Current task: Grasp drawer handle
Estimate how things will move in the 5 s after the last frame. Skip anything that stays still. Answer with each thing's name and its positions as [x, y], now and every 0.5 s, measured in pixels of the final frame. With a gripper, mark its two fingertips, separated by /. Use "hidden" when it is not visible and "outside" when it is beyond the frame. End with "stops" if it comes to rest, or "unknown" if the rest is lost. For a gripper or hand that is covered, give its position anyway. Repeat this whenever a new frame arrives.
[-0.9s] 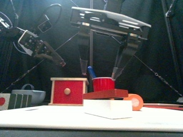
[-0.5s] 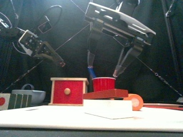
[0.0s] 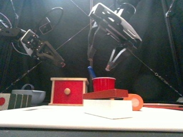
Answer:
left gripper: [64, 65]/[63, 67] [62, 64]/[60, 66] [61, 62]/[60, 67] [60, 61]/[59, 67] [60, 61]/[59, 67] [59, 59]/[58, 68] [61, 62]/[57, 72] [66, 68]/[58, 79] [71, 76]/[61, 86] [75, 82]/[64, 93] [73, 87]/[65, 94]
right gripper: [90, 60]/[107, 70] [96, 56]/[108, 67] [95, 53]/[105, 66] [95, 54]/[106, 66] [90, 46]/[100, 60] [85, 41]/[91, 49] [82, 48]/[84, 51] [79, 61]/[81, 63] [76, 72]/[78, 72] [78, 78]/[80, 78] [79, 78]/[81, 78]

